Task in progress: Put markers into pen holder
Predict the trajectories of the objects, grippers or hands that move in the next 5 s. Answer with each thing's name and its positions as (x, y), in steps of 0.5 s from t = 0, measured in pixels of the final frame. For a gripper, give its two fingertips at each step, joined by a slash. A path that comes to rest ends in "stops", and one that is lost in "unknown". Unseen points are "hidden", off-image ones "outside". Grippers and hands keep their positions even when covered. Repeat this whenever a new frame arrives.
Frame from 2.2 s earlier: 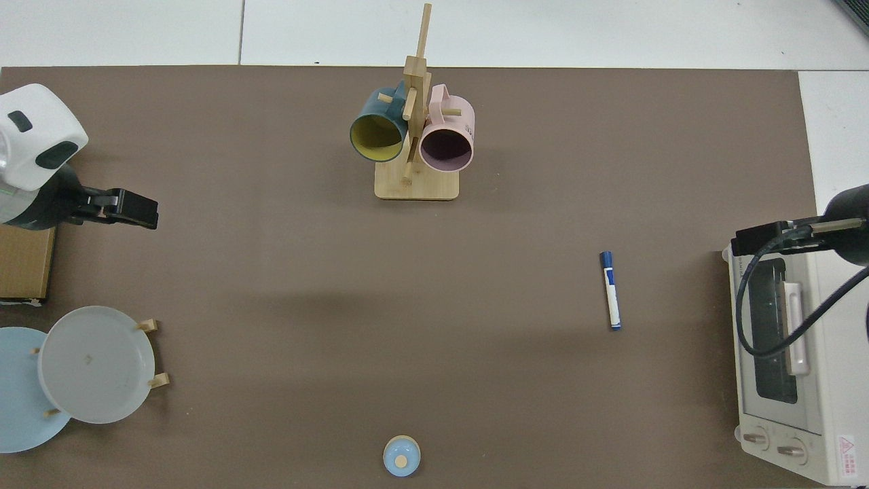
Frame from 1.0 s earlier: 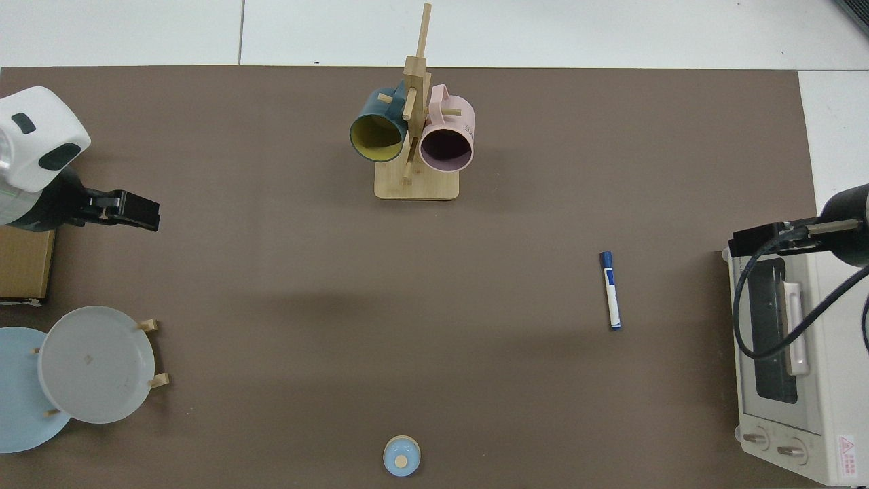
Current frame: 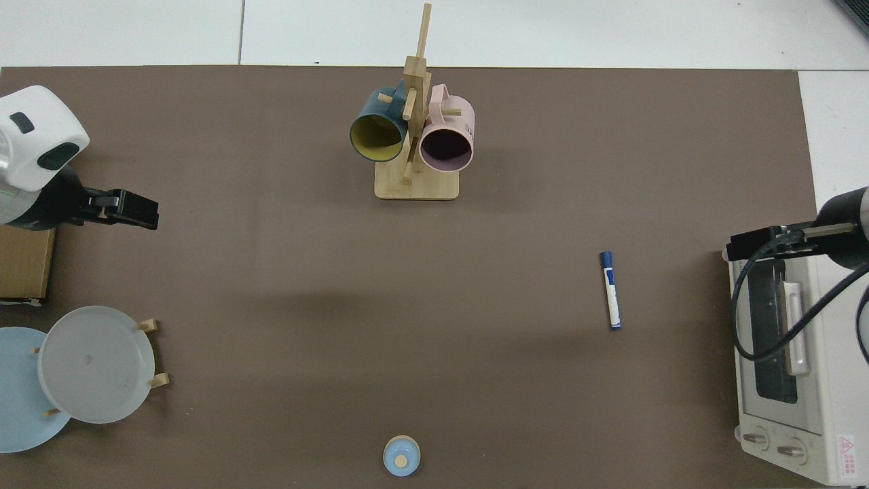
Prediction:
blue and white marker: (611, 291) (611, 291) (611, 291) (611, 291) (611, 291) (611, 291) (595, 281) (557, 265) (468, 250) (383, 233) (353, 224)
robot's left gripper: (153, 223)/(84, 220) (151, 222)/(82, 220) (151, 222)/(83, 220) (153, 225)/(85, 222) (159, 230)/(92, 226) (154, 242)/(94, 215) (150, 254)/(107, 208) (161, 266)/(142, 204) (212, 272)/(198, 207) (280, 286)/(268, 217) (302, 284)/(288, 211)
robot's right gripper: (802, 249)/(733, 254) (763, 244)/(697, 249) (654, 234)/(603, 237) (633, 264)/(588, 266) (629, 271)/(592, 273) (615, 272)/(607, 272) (606, 253)/(598, 250) (565, 244)/(557, 238) (478, 232)/(473, 222) (406, 236)/(403, 224) (378, 231)/(376, 220)

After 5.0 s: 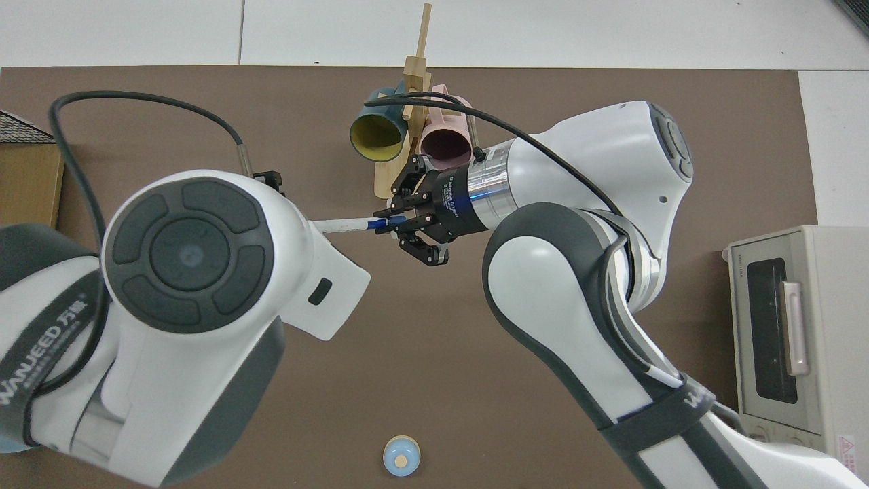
blue and white marker: (353, 224) (348, 227) (348, 227) (347, 227) (336, 226) (203, 218) (91, 208) hidden hidden hidden hidden
robot's left gripper: (302, 284)/(288, 211) (318, 276)/(306, 214) (316, 245)/(312, 219) (315, 238)/(313, 224) (287, 244)/(284, 231) (158, 232)/(155, 220) outside outside outside outside outside
robot's right gripper: (378, 231)/(376, 220) (376, 233)/(375, 221) (377, 232)/(375, 221) (377, 233)/(375, 221) (402, 259)/(387, 201) (559, 264)/(510, 225) (677, 216)/(610, 219) (738, 205)/(668, 208) (767, 227)/(695, 226) (779, 227)/(707, 224) (779, 226)/(706, 224)

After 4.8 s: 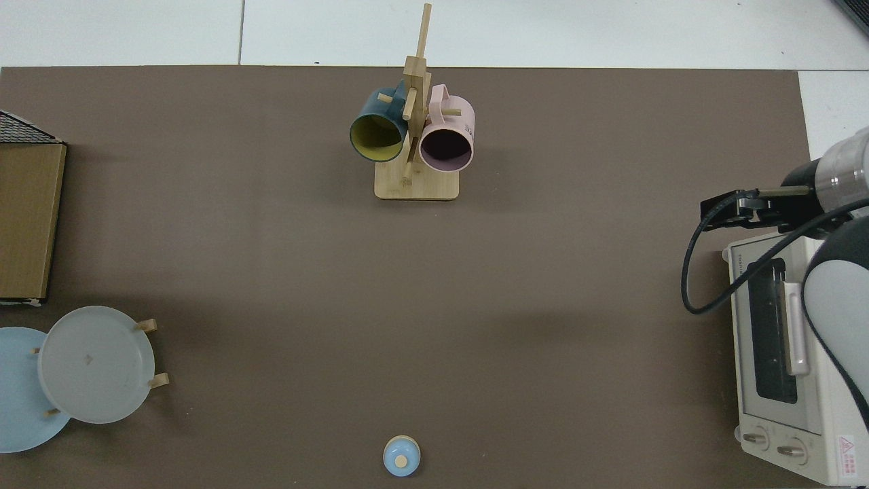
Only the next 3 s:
robot's left gripper: outside outside outside outside (74, 234)/(17, 196) (136, 237)/(69, 224) (107, 241)/(36, 230)
robot's right gripper: (778, 226)/(706, 224) (780, 226)/(707, 224) (784, 226)/(712, 223) (783, 226)/(711, 223) (783, 226)/(711, 224) (797, 227)/(725, 222) (807, 227)/(735, 221)

